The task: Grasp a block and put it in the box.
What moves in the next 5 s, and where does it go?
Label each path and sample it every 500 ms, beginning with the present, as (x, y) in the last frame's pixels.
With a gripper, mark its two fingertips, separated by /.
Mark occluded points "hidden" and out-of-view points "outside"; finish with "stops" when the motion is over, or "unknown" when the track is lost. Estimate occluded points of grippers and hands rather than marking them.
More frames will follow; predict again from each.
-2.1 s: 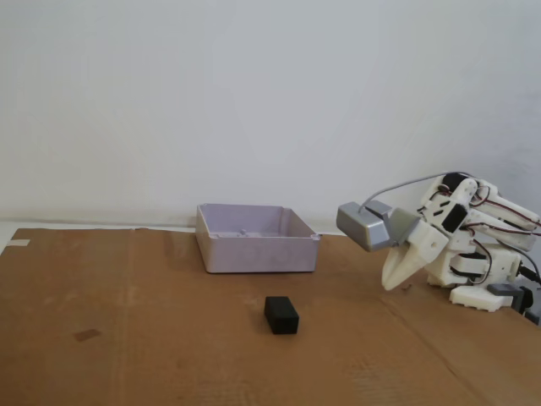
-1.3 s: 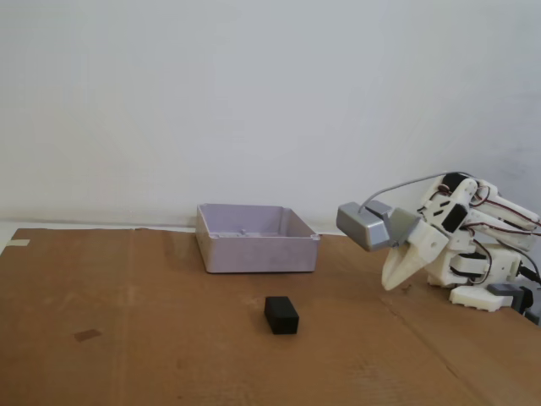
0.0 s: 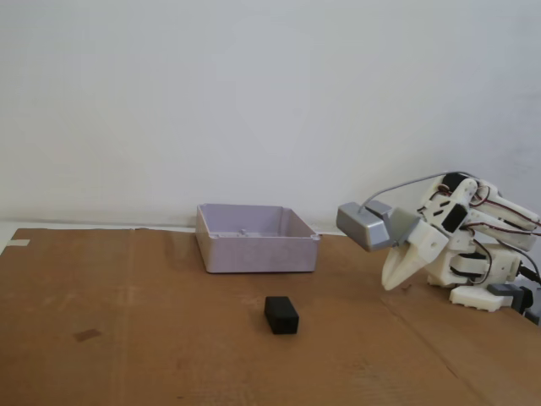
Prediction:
gripper: (382, 287)/(382, 287) (382, 287)/(382, 287) (382, 287)/(382, 287) (382, 285)/(382, 285) (380, 287)/(380, 287) (377, 271)/(377, 271) (362, 250)/(362, 250) (341, 242)/(341, 242) (337, 250)/(337, 250) (321, 242)/(321, 242) (306, 230)/(306, 230)

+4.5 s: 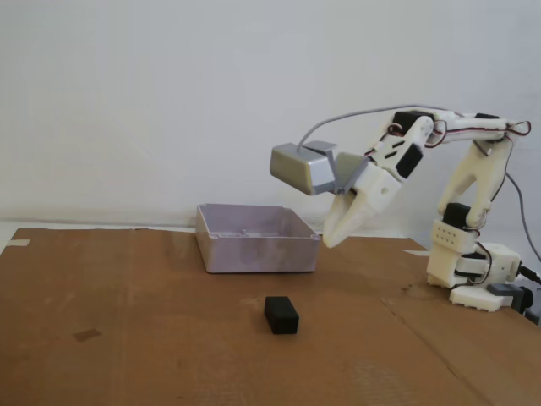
gripper: (321, 242)/(321, 242) (306, 230)/(306, 230) (298, 246)/(298, 246) (287, 264)/(287, 264) (288, 271)/(288, 271) (288, 268)/(288, 268) (291, 271)/(291, 271) (292, 273)/(256, 243) (289, 271)/(252, 240) (289, 286)/(251, 257) (296, 293)/(256, 264)

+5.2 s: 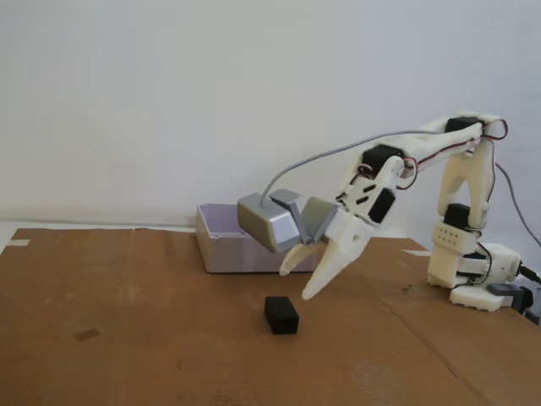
gripper: (298, 295)/(258, 266) (287, 297)/(237, 257) (288, 314)/(235, 279) (293, 328)/(239, 297) (290, 331)/(237, 299) (284, 331)/(231, 300) (281, 328)/(228, 296) (281, 328)/(228, 296) (276, 328)/(239, 307) stops

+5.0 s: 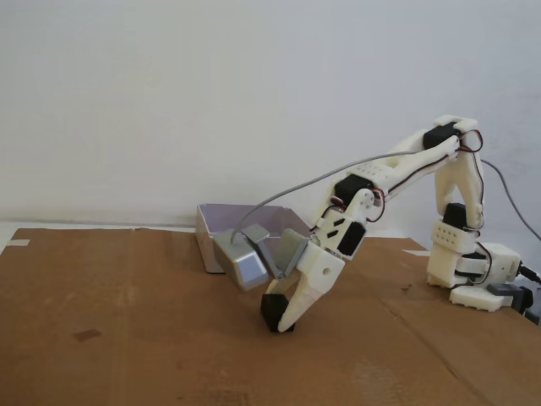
black block: (277, 313) (276, 313) (254, 282) (237, 255) (227, 235) (227, 213) (234, 189) (241, 173) (250, 185) (257, 199) (263, 212)
gripper: (276, 329)/(240, 307) (273, 326)/(238, 304) (253, 301)/(220, 272) (228, 252)/(200, 213) (219, 236)/(192, 198) (218, 218)/(193, 184) (223, 180)/(203, 148) (230, 171)/(214, 142) (239, 188)/(221, 162) (243, 204)/(223, 179) (250, 218)/(228, 195)

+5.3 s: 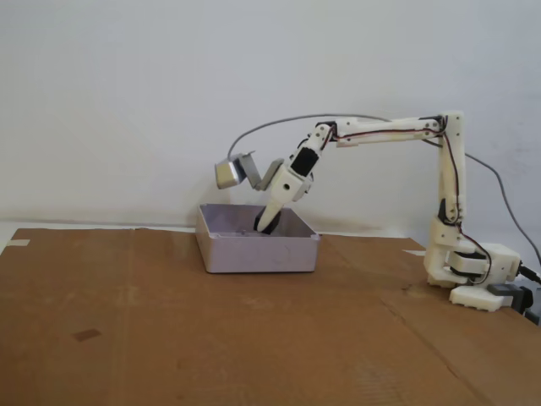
black block: (267, 220) (257, 218) (254, 222) (258, 229) (259, 238) stops
gripper: (256, 228)/(233, 206) (246, 223)/(226, 199) (243, 227)/(223, 203) (246, 234)/(227, 211) (248, 241)/(227, 219) (248, 242)/(228, 220) (248, 243)/(226, 219) (247, 244)/(220, 216) (247, 244)/(221, 216) (247, 245)/(220, 217) (243, 227)/(218, 196)

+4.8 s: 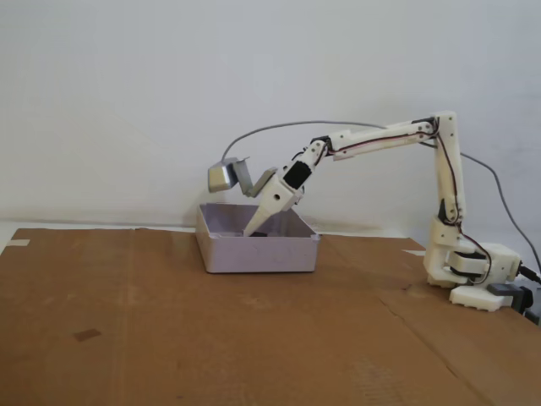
gripper: (244, 232)/(218, 202) (242, 214)/(219, 182) (242, 179)/(224, 143) (243, 159)/(226, 118) (240, 163)/(232, 143) (243, 166)/(243, 166) (247, 159)/(247, 159) (267, 152)/(267, 152) (296, 167)/(296, 167) (315, 189)/(315, 189) (331, 207)/(331, 207)

